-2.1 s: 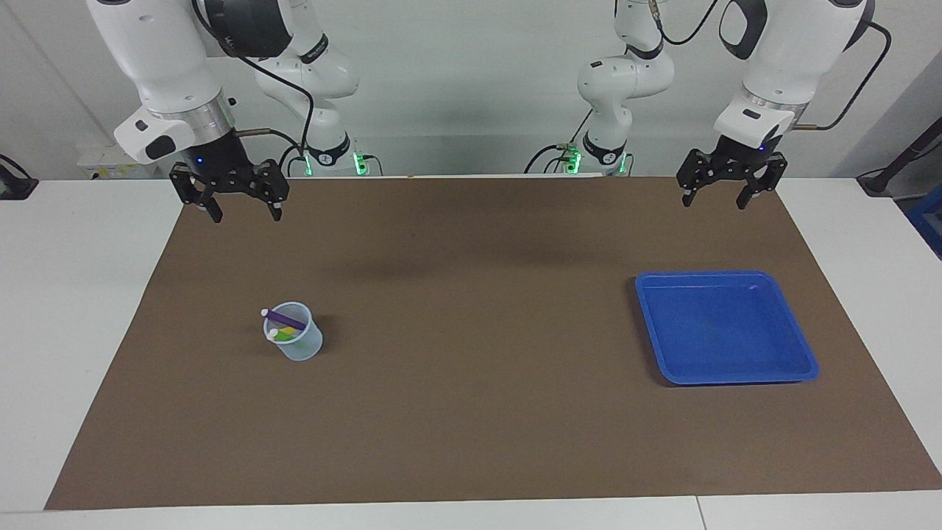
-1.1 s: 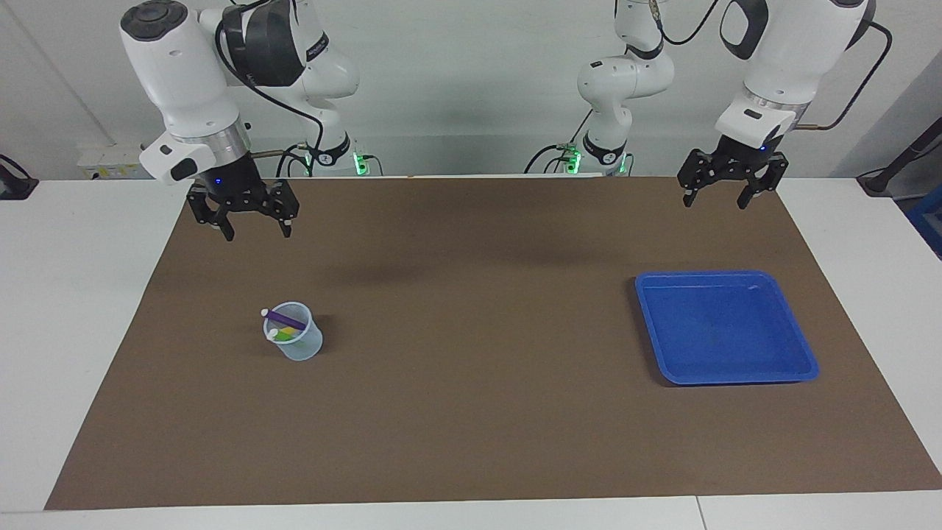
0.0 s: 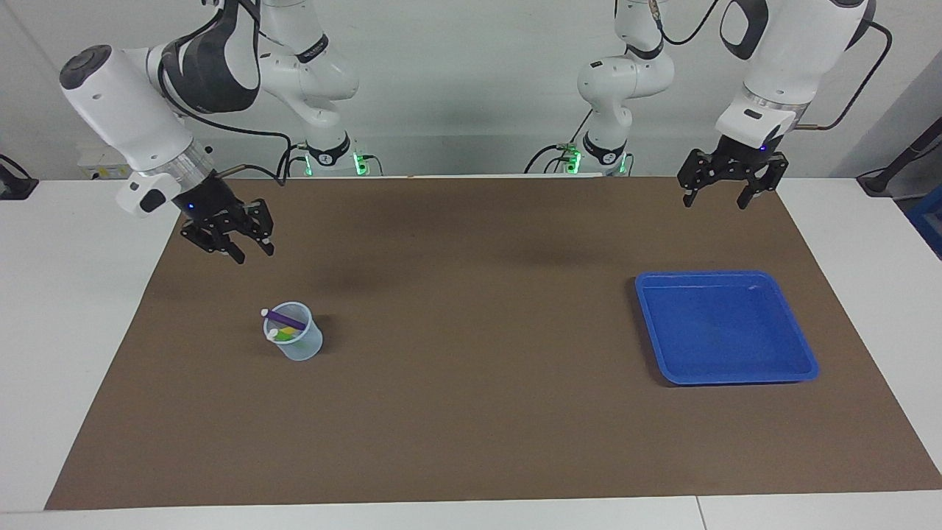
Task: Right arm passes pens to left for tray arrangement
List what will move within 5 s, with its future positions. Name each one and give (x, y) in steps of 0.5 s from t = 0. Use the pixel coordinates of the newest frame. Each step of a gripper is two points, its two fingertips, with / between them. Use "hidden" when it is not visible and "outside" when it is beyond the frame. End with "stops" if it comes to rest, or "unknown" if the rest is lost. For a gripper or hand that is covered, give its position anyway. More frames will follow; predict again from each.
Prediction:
yellow pen: (287, 334) (287, 334) (287, 334) (287, 334) (287, 334) (287, 334) (288, 334) (297, 328) (308, 320) stops
robot's left gripper: (691, 204)/(741, 205) (691, 204)/(741, 205) (690, 204)/(741, 205) (690, 204)/(741, 205) (690, 203)/(740, 205) (690, 203)/(740, 204) (691, 196)/(741, 197) (695, 194)/(745, 194) (708, 196)/(757, 195) stops
robot's right gripper: (243, 260)/(271, 252) (236, 275)/(262, 265) (239, 297)/(265, 286) (250, 306)/(273, 299) (257, 307)/(278, 301) (257, 316)/(277, 312) (267, 321)/(281, 318) (276, 320)/(280, 319) (276, 320)/(280, 320) (267, 322)/(289, 317) (267, 322)/(289, 317)

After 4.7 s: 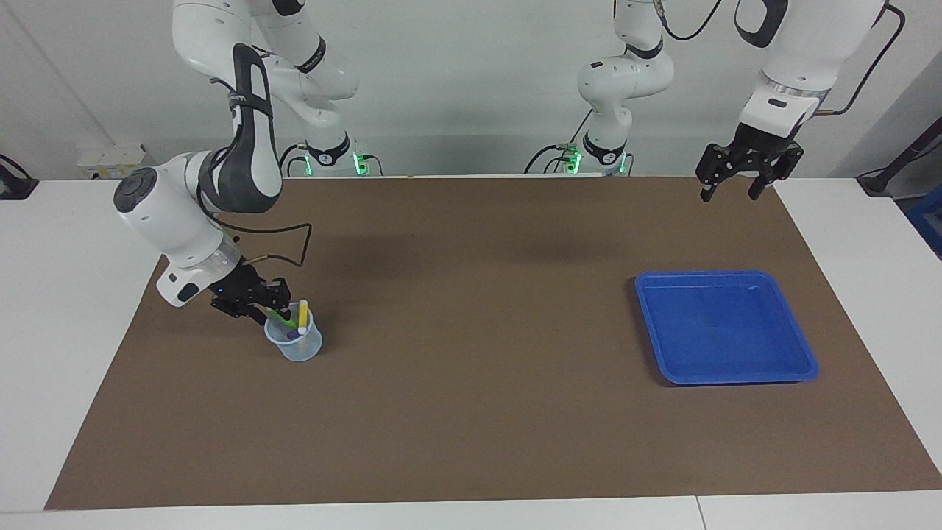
yellow pen: (303, 322) (303, 322) (303, 322) (302, 322) (302, 322) (302, 322) (302, 322) (288, 332) (280, 339) (281, 339) (291, 340)
robot's left gripper: (709, 198)/(753, 196) (705, 200)/(751, 198) (703, 201)/(751, 199) (703, 202)/(751, 200) (702, 208)/(749, 206) (703, 211)/(750, 209) stops
robot's right gripper: (266, 322)/(288, 317) (268, 321)/(289, 317) (263, 320)/(286, 316) (258, 318)/(280, 313) (260, 317)/(278, 313) (262, 316)/(279, 313) (266, 316)/(280, 313) (269, 315)/(277, 314) (268, 316)/(276, 314) (270, 316)/(278, 314) (280, 308)/(289, 305)

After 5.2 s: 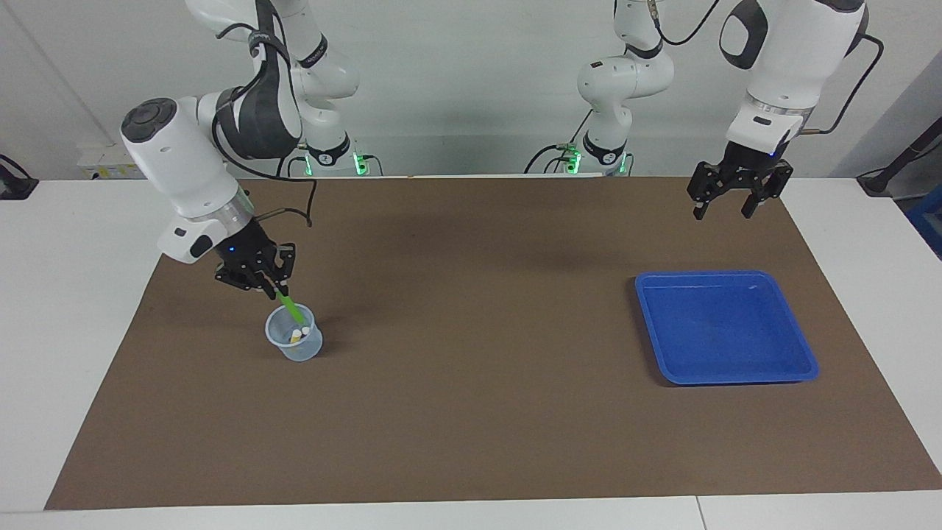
green pen: (293, 311) (289, 294) (317, 282) (363, 281) (384, 287) (420, 287) (466, 273) (520, 248) (557, 231) (583, 218) (597, 211)
robot's left gripper: (702, 216)/(746, 214) (701, 217)/(746, 214) (694, 216)/(730, 209) (659, 208)/(680, 195) (627, 207)/(632, 188) (636, 215)/(635, 192) (641, 213)/(652, 196) (651, 210)/(671, 200) (662, 211)/(690, 205) (639, 202)/(643, 181) (628, 202)/(619, 174)
robot's right gripper: (276, 298)/(286, 295) (267, 272)/(277, 269) (322, 255)/(332, 253) (345, 257)/(354, 255) (357, 265)/(366, 263) (397, 265)/(407, 263) (435, 250)/(444, 248) (502, 221)/(511, 218) (541, 212)/(548, 208) (563, 197)/(571, 193) (571, 192)/(579, 188)

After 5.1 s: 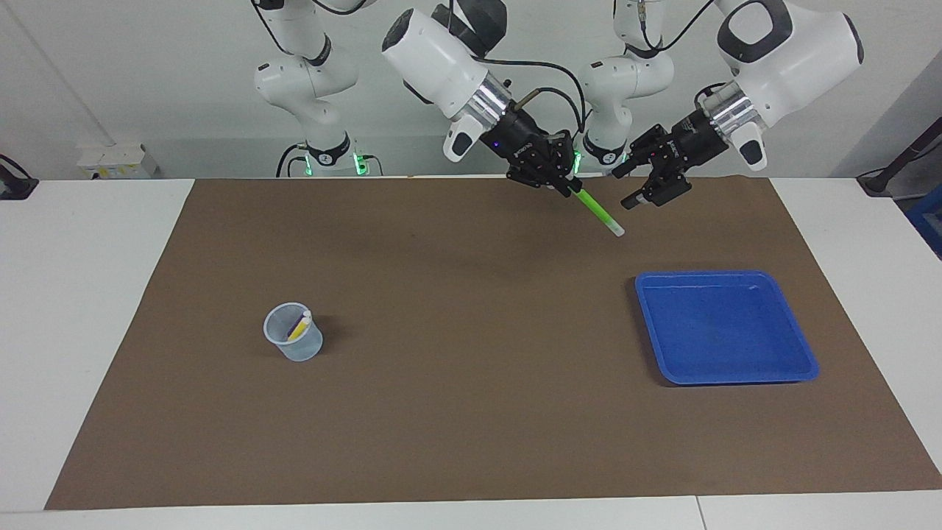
green pen: (598, 211) (598, 211) (597, 210) (595, 208) (595, 208) (604, 213) (618, 221) (653, 236) (687, 260) (714, 285) (762, 324)
robot's left gripper: (627, 205)/(618, 177) (612, 217)/(600, 190) (605, 224)/(593, 200) (592, 218)/(589, 211) (593, 218)/(590, 211) (605, 224)/(603, 219) (618, 230)/(621, 228) (654, 242)/(660, 242) (684, 273)/(691, 273) (731, 306)/(739, 306) (757, 327)/(765, 327)
robot's right gripper: (571, 192)/(579, 188) (571, 193)/(579, 189) (571, 193)/(579, 189) (568, 198)/(575, 194) (566, 198)/(578, 192) (547, 201)/(586, 182) (472, 246)/(513, 238) (347, 292)/(393, 286) (315, 289)/(362, 290) (310, 301)/(355, 307) (295, 303)/(340, 311)

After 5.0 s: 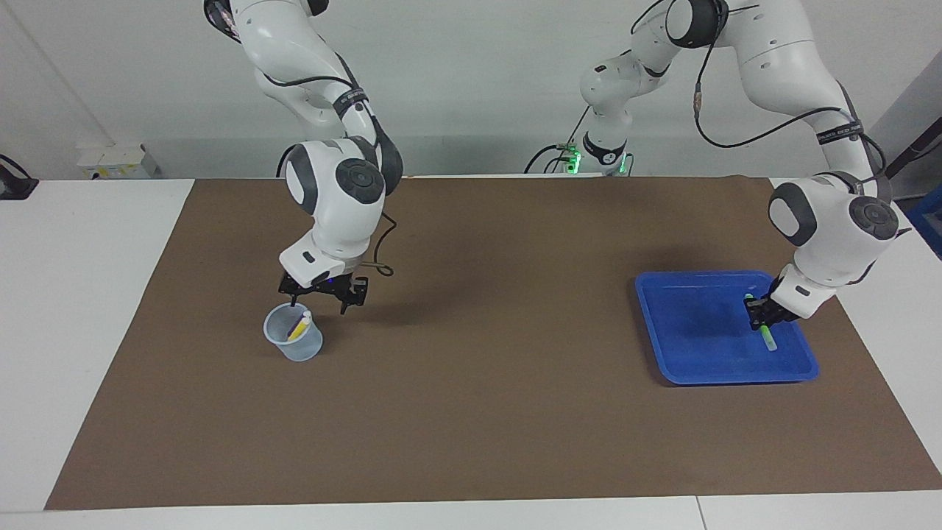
robot's left gripper: (757, 327)/(765, 327) (761, 327)/(769, 326) (754, 328)/(762, 327) (753, 328)/(761, 328) (752, 329)/(765, 329) (751, 329)/(766, 329) (754, 331)/(777, 330) (746, 324)/(781, 322) (748, 323)/(785, 321) (713, 313)/(746, 304) (689, 302)/(714, 287)
robot's right gripper: (295, 303)/(340, 311) (295, 308)/(332, 314) (298, 311)/(319, 315) (301, 312)/(314, 315) (302, 313)/(313, 315) (299, 312)/(317, 315) (299, 312)/(317, 315) (291, 316)/(309, 319) stops

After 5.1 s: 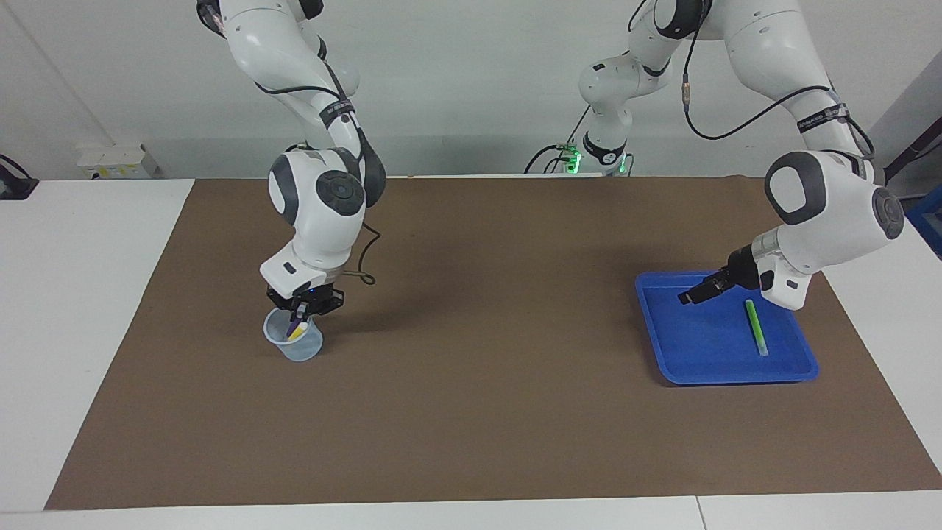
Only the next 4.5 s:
purple pen: (293, 325) (292, 304) (294, 272) (327, 244) (374, 228) (434, 216) (480, 208) (506, 208) (533, 212) (537, 217)
robot's left gripper: (685, 301)/(708, 285) (667, 295)/(685, 275) (646, 285)/(657, 259) (627, 282)/(628, 245) (601, 261)/(600, 221) (563, 246)/(565, 207) (552, 241)/(549, 199) (538, 239)/(531, 196) (539, 233)/(531, 190) (529, 227)/(526, 190)
robot's right gripper: (294, 319)/(303, 320) (289, 302)/(299, 303) (287, 255)/(298, 257) (316, 217)/(327, 217) (364, 204)/(374, 202) (410, 193)/(419, 191) (447, 181)/(456, 179) (489, 184)/(498, 181) (510, 188)/(519, 185) (516, 197)/(526, 194)

